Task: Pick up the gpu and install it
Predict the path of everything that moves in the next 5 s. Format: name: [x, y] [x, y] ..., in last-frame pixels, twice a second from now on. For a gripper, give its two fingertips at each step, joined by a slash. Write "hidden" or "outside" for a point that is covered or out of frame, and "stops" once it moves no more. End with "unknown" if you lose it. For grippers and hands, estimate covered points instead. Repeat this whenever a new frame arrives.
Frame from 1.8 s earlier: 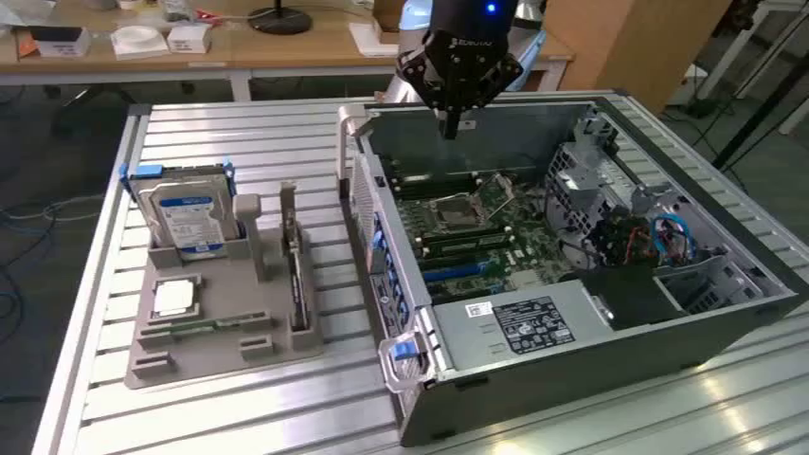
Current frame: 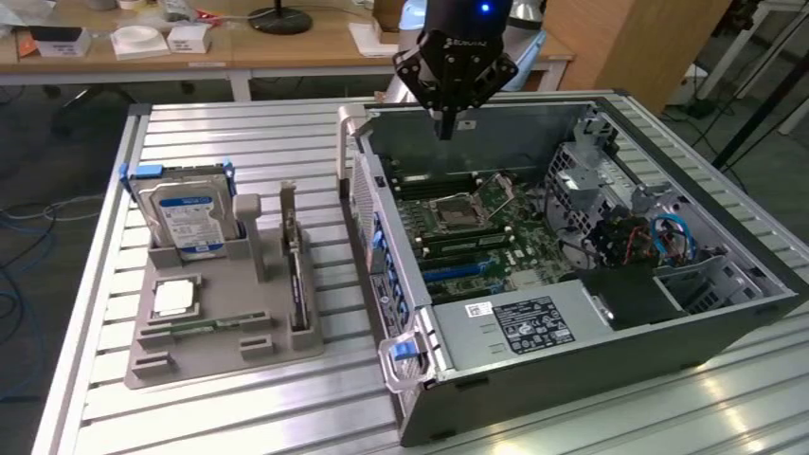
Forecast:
gripper: [441, 135]/[441, 135] [439, 135]/[438, 135] [434, 135]/[433, 135] [424, 136]/[424, 136] [411, 137]/[411, 137] [397, 138]/[396, 138] [383, 139]/[382, 139] [369, 140]/[369, 140] [355, 141]/[354, 141] [338, 143]/[337, 143] [317, 144]/[316, 144]

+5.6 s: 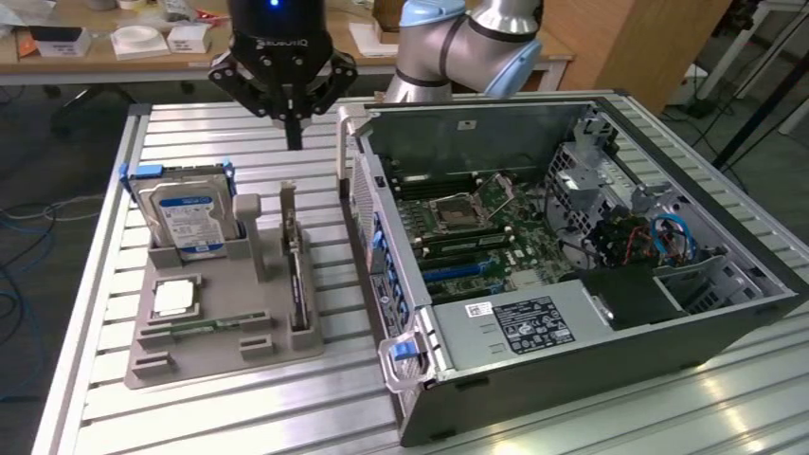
gripper: [294, 146]/[293, 146] [291, 146]/[291, 146] [291, 146]/[291, 146] [291, 146]/[291, 146] [294, 146]/[287, 146] [303, 145]/[278, 147] [306, 145]/[275, 147] [307, 150]/[276, 152] [307, 157]/[276, 158] [305, 164]/[274, 166] [302, 171]/[272, 172]

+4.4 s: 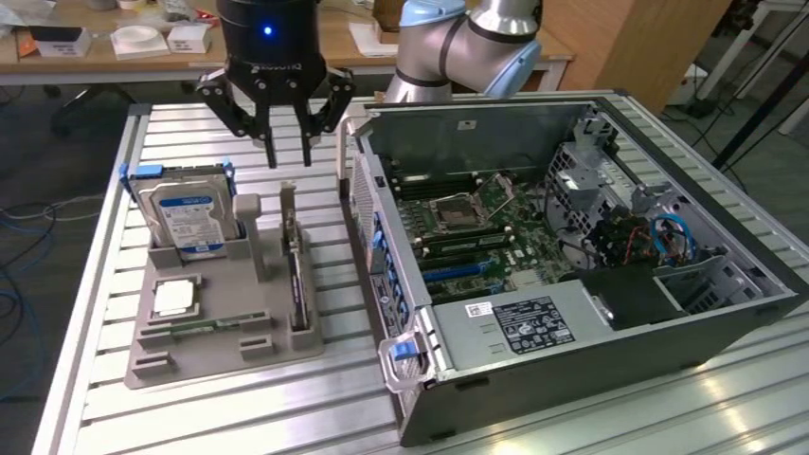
gripper: [306, 163]/[275, 165] [303, 169]/[272, 171] [300, 174]/[270, 176] [299, 179]/[269, 181] [299, 184]/[269, 186] [298, 190]/[268, 192] [301, 195]/[265, 197] [305, 203]/[262, 206] [306, 211]/[263, 214] [306, 217]/[265, 220] [307, 221]/[265, 225]

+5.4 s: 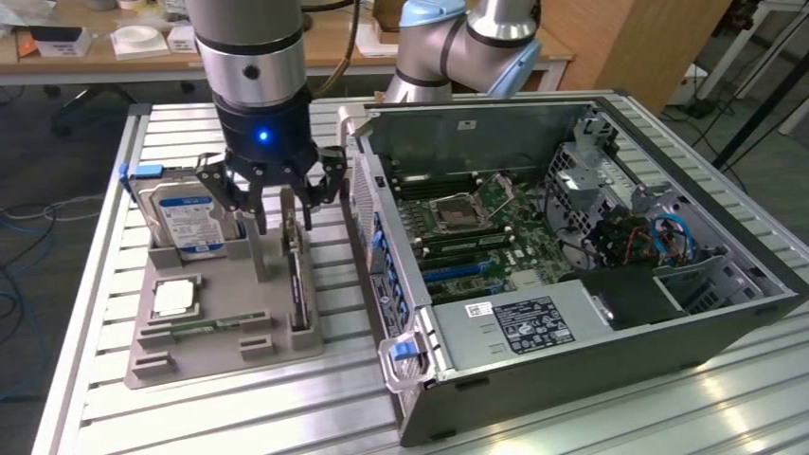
gripper: [307, 225]/[266, 229] [307, 229]/[267, 233] [308, 233]/[268, 237] [308, 238]/[269, 242] [309, 244]/[270, 248] [310, 250]/[271, 254] [311, 259]/[272, 263] [312, 265]/[273, 269] [314, 269]/[275, 274] stops

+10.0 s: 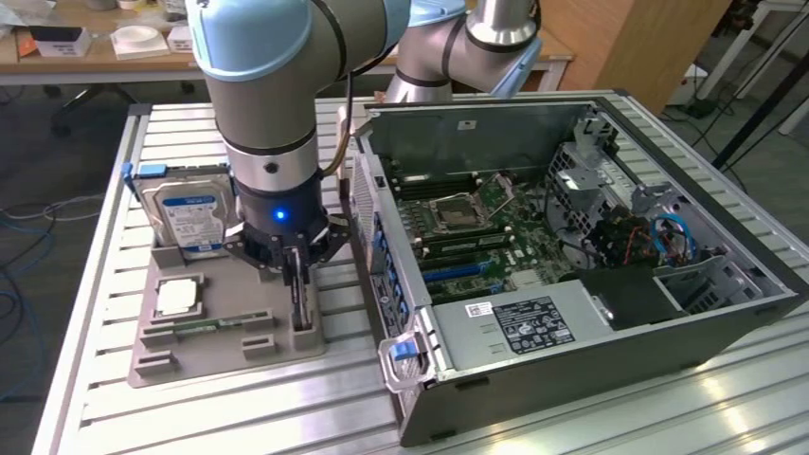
graphics card: [297, 270] [296, 266] [295, 261] [294, 257] [293, 252] [292, 242] [290, 230] [288, 217] [287, 201] [286, 185] [284, 172]
gripper: [305, 278]/[291, 279] [305, 278]/[291, 279] [305, 274]/[291, 275] [304, 266]/[289, 267] [303, 256]/[288, 258] [302, 245]/[287, 247] [300, 232]/[284, 233] [299, 217]/[282, 219] [297, 202]/[280, 203] [296, 185]/[278, 186] [294, 168]/[275, 170]

